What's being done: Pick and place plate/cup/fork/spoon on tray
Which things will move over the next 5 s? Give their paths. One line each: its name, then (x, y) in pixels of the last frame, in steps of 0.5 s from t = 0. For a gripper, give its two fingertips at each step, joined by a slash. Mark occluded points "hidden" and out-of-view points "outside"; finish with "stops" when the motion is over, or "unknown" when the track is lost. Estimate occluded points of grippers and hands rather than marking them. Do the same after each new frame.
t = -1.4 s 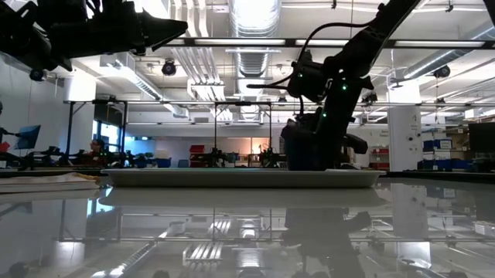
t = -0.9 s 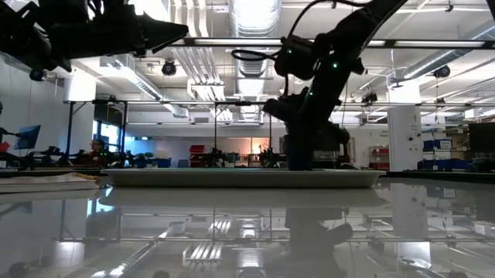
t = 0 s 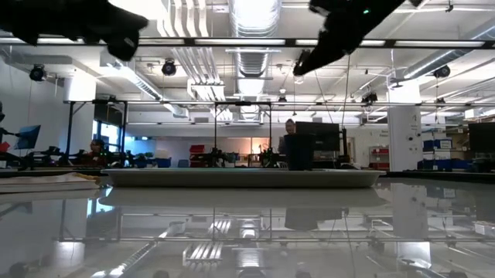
robot's left gripper: (148, 23)/(148, 23) (119, 26)/(119, 26) (114, 50)/(114, 50) (121, 75)/(121, 75) (125, 80)/(125, 80) stops
robot's right gripper: (299, 73)/(299, 73) (327, 56)/(327, 56) (356, 63)/(356, 63) (377, 53)/(377, 53) (390, 65)/(390, 65) (391, 78)/(391, 78) stops

